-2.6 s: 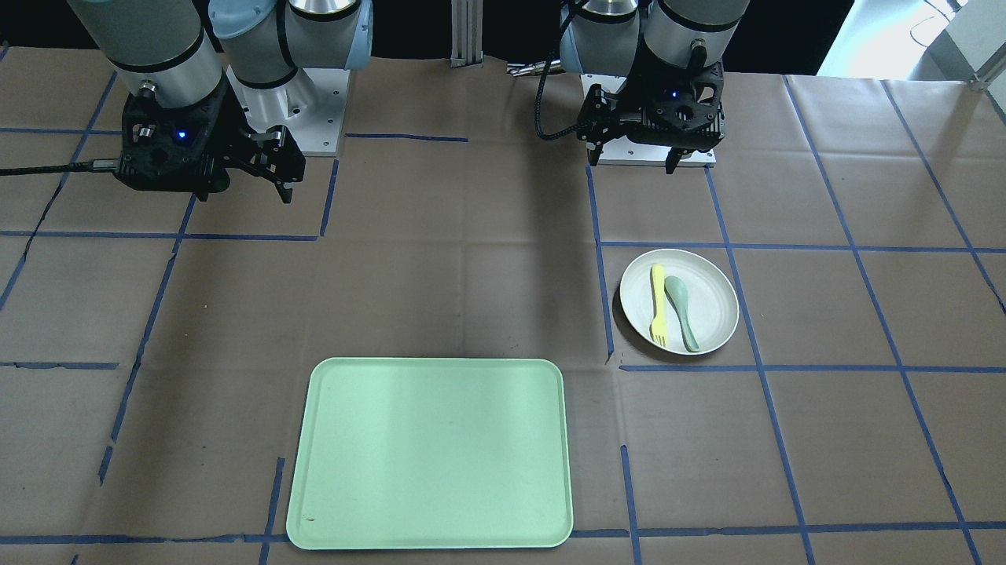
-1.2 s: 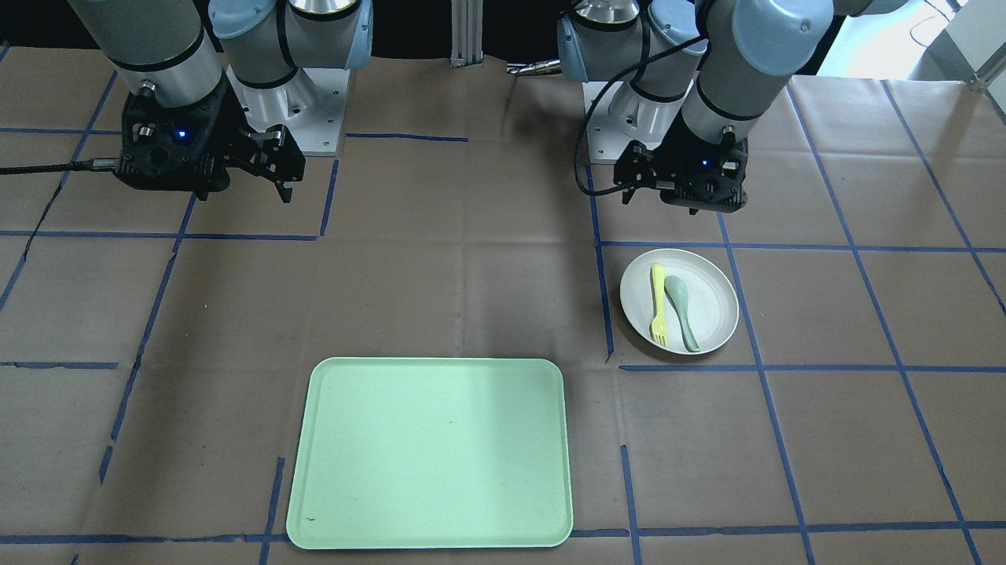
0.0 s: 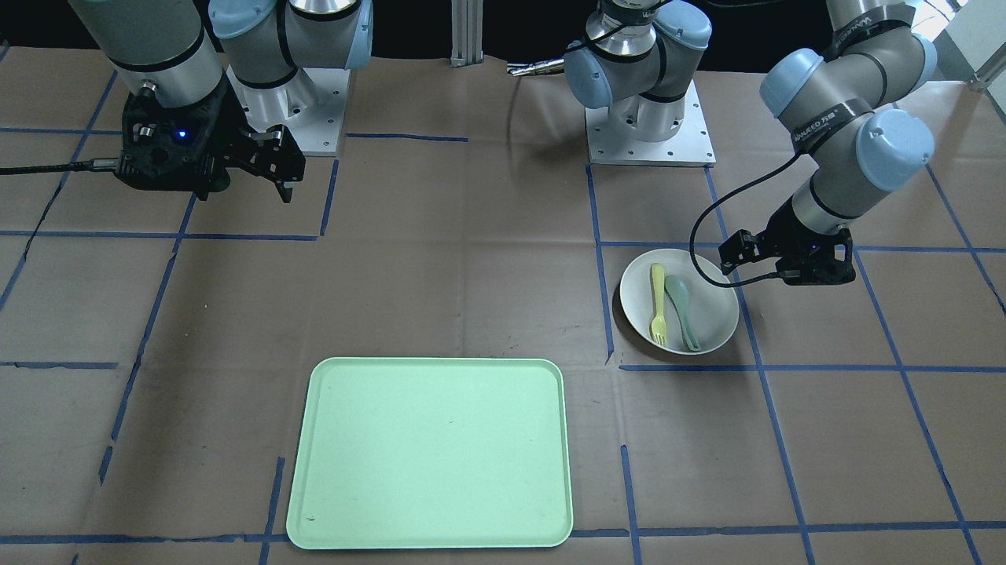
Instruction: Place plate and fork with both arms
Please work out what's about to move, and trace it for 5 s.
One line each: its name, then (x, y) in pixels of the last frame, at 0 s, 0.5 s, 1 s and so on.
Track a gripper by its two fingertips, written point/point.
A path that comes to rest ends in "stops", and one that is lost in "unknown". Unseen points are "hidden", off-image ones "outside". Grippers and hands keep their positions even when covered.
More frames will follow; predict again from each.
white round plate: (679, 301) (679, 301) (678, 301) (677, 301) (673, 302) (655, 305) (613, 323) (571, 341) (530, 381) (488, 423) (454, 458)
yellow plastic fork: (659, 304) (659, 304) (658, 304) (656, 304) (653, 305) (634, 309) (592, 327) (549, 345) (509, 385) (468, 426) (435, 460)
grey-green spoon: (681, 309) (681, 309) (680, 309) (678, 309) (675, 309) (656, 312) (616, 331) (576, 350) (536, 390) (496, 432) (464, 466)
robot's left gripper: (778, 273)/(728, 275) (766, 287)/(721, 288) (752, 291)/(715, 292) (738, 293)/(716, 294) (727, 292)/(723, 292) (703, 293)/(702, 293) (659, 307)/(657, 307) (606, 357)/(603, 357) (551, 415)/(548, 414) (530, 446)/(528, 446) (541, 446)/(512, 443)

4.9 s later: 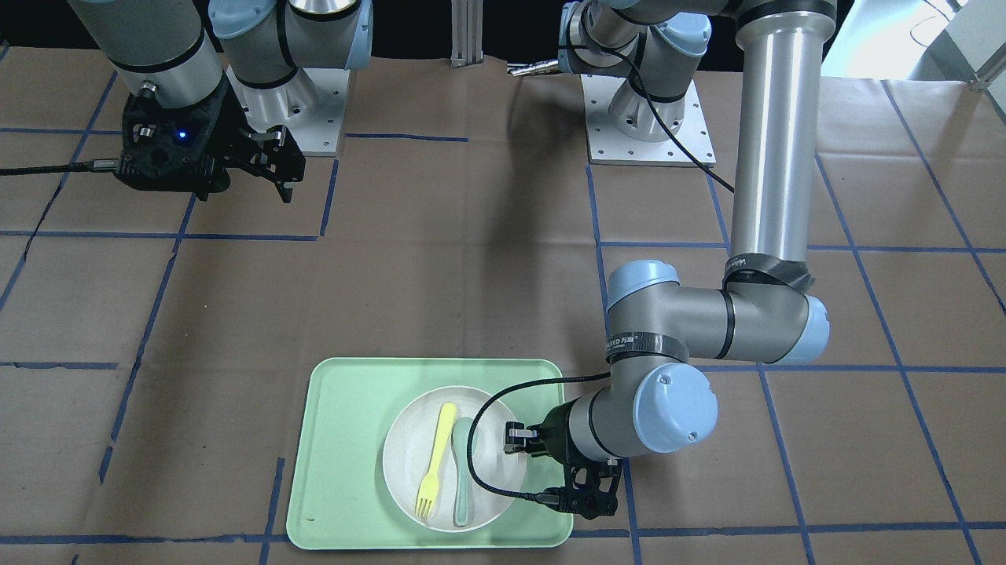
robot's left gripper: (537, 448)/(516, 446) (584, 409)/(525, 404) (661, 285)/(589, 281) (705, 212)/(628, 210) (695, 197)/(622, 196) (692, 204)/(620, 203) stops
robot's right gripper: (287, 198)/(211, 196) (287, 199)/(211, 196) (287, 200)/(211, 198) (285, 202)/(208, 200) (291, 237)/(214, 235) (362, 303)/(284, 302) (445, 364)/(372, 363) (458, 402)/(392, 400) (450, 420)/(409, 418) (451, 436)/(417, 435) (453, 449)/(420, 447)

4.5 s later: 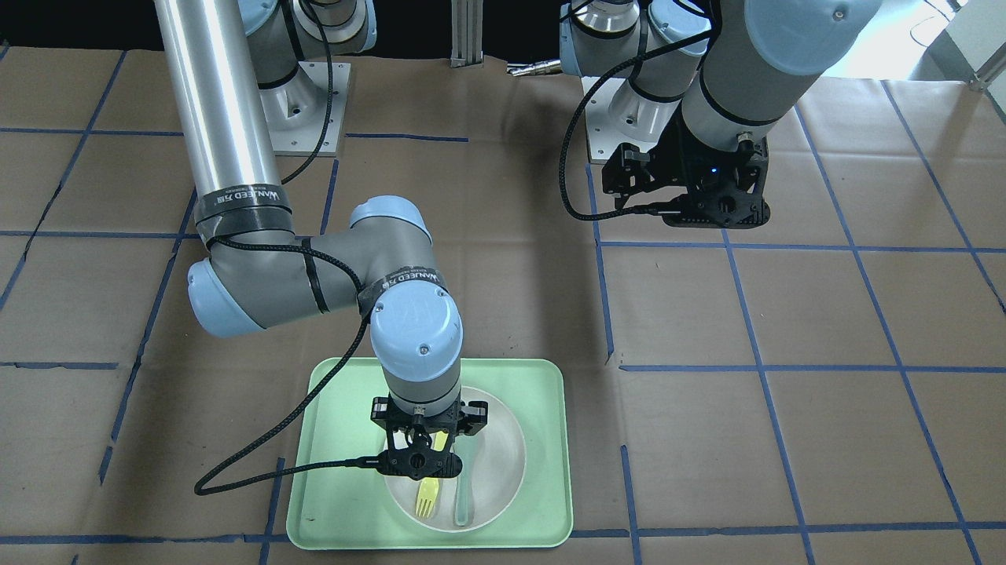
yellow plastic fork: (435, 460) (435, 460) (436, 460) (439, 461) (442, 461) (434, 455) (410, 436) (368, 445) (330, 452) stops
robot's right gripper: (451, 436)/(417, 435) (453, 449)/(420, 447) (452, 453)/(420, 451) (448, 453)/(427, 452) (444, 454)/(433, 453) (450, 442)/(439, 442) (420, 424)/(409, 423) (344, 431)/(332, 431) (336, 442)/(325, 442) (345, 445)/(317, 445) (343, 413)/(274, 413)

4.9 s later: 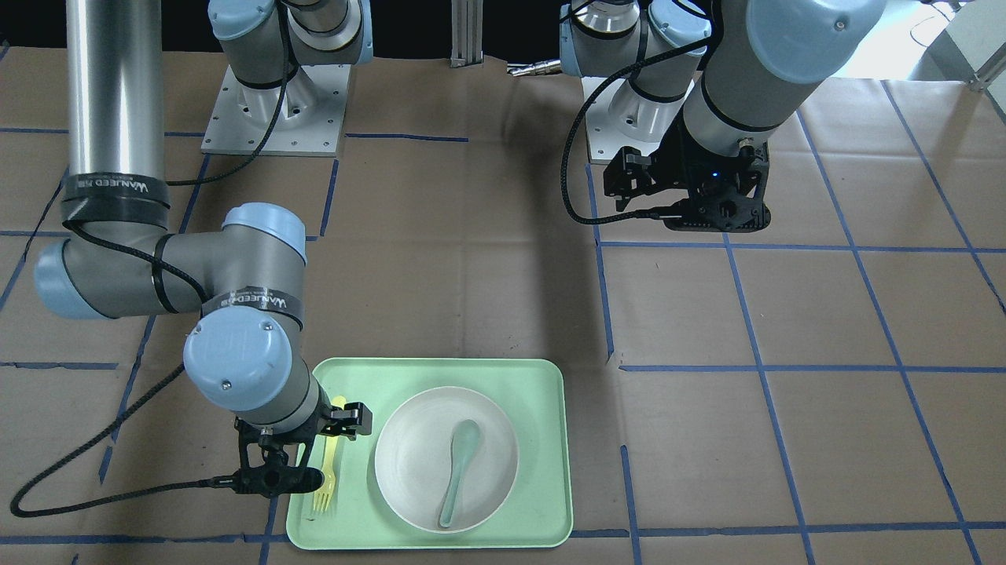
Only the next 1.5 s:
robot's right gripper: (347, 426)/(283, 426) (305, 338)/(228, 339) (286, 235)/(206, 236) (285, 195)/(208, 197)

